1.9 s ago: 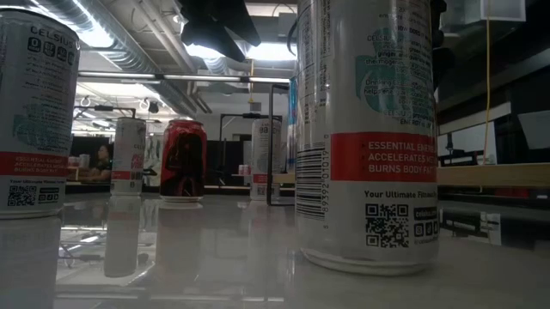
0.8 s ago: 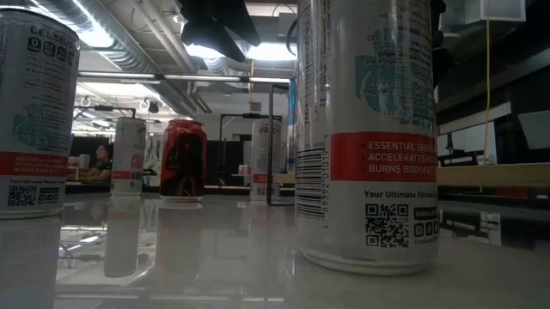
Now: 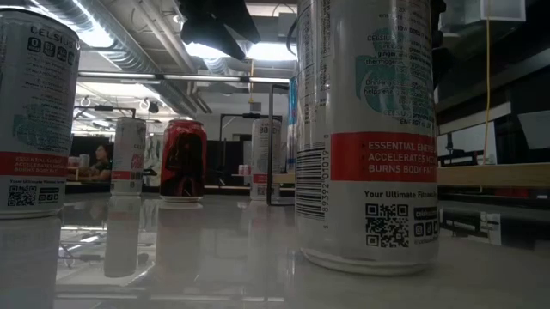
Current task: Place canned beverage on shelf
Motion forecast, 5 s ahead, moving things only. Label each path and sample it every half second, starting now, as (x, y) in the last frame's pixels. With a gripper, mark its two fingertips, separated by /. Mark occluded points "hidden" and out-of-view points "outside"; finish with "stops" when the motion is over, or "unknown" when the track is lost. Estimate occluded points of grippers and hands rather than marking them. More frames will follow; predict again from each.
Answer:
robot's left gripper: (245, 58)/(258, 43) (245, 58)/(258, 44) (245, 58)/(258, 44) (245, 58)/(258, 44) (245, 58)/(258, 44) (245, 58)/(258, 44) (245, 58)/(258, 44) (247, 56)/(261, 41) (262, 40)/(277, 21) (275, 27)/(293, 4) (221, 90)/(245, 75)
robot's right gripper: (394, 102)/(417, 110) (394, 101)/(416, 110) (393, 101)/(416, 110) (390, 98)/(417, 110) (397, 79)/(420, 95) (411, 39)/(426, 61) outside/(428, 23) outside/(410, 16) outside/(406, 21) outside/(411, 22) outside/(420, 29)

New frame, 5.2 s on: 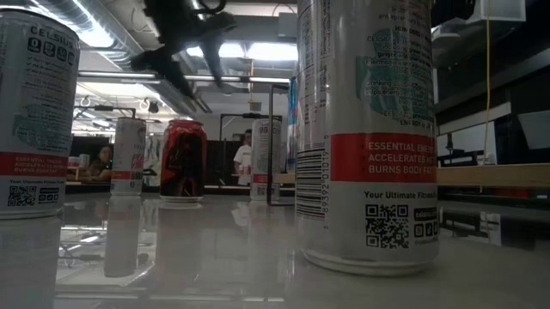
red Coca-Cola can: (183, 160) (183, 160) (183, 160) (183, 160) (184, 160) (187, 160) (194, 160) (212, 158) stops
robot's left gripper: (195, 99)/(220, 89) (176, 103)/(204, 95) (176, 104)/(203, 97) (172, 105)/(207, 96) (174, 130)/(212, 127) (175, 143)/(213, 143) (184, 143)/(207, 144) (219, 142)/(222, 134) (225, 138)/(204, 132) stops

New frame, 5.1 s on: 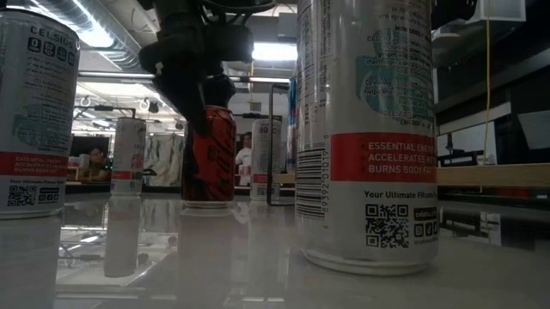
red Coca-Cola can: (209, 156) (212, 157) (215, 157) (217, 157) (218, 158) (218, 158) (220, 157) (195, 151) (182, 149) stops
robot's left gripper: (225, 138)/(206, 136) (217, 139)/(221, 134) (209, 141)/(232, 132) (200, 143)/(241, 129) (200, 143)/(242, 128) (201, 141)/(239, 128) (206, 139)/(231, 128) (201, 132)/(186, 109) (192, 133)/(157, 113) (198, 139)/(161, 122) (201, 141)/(163, 125)

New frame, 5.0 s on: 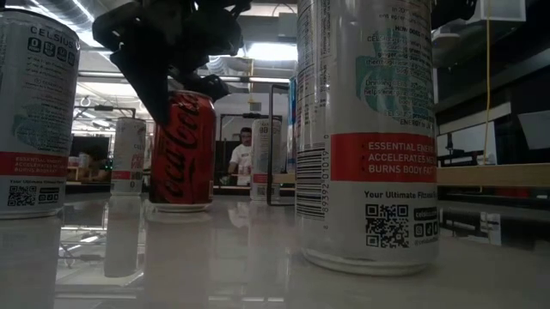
red Coca-Cola can: (183, 151) (183, 151) (183, 151) (183, 151) (191, 146) (243, 85) hidden hidden hidden hidden hidden
robot's left gripper: (201, 141)/(163, 125) (197, 142)/(168, 123) (190, 143)/(179, 122) (191, 141)/(177, 124) (197, 136)/(189, 123) (244, 77)/(245, 50) (314, 24)/outside (346, 61)/(368, 32) (347, 76)/(371, 52) (346, 77)/(369, 54) (347, 91)/(371, 71)

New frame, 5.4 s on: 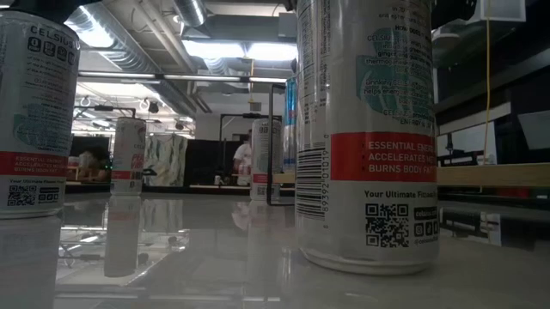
robot's left gripper: (349, 96)/(373, 77) (349, 96)/(374, 77) (349, 96)/(374, 76) (349, 96)/(380, 72) (360, 79)/(392, 49) (365, 48)/outside (350, 33)/outside (358, 57)/(393, 12) (357, 94)/(385, 75) (370, 95)/(397, 78) (371, 72)/(397, 44)

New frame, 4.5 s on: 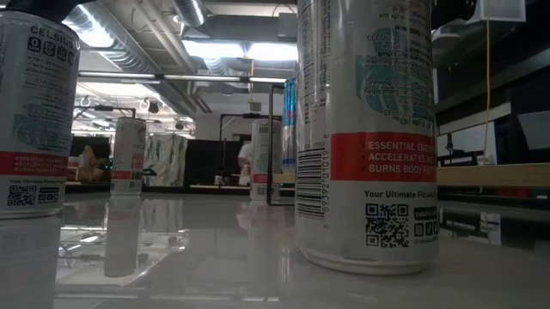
robot's left gripper: (370, 95)/(397, 78) (371, 72)/(397, 44) (267, 37)/(283, 7) (234, 42)/(253, 6) (200, 20)/outside outside outside outside outside outside/(0, 51) outside/(5, 70)

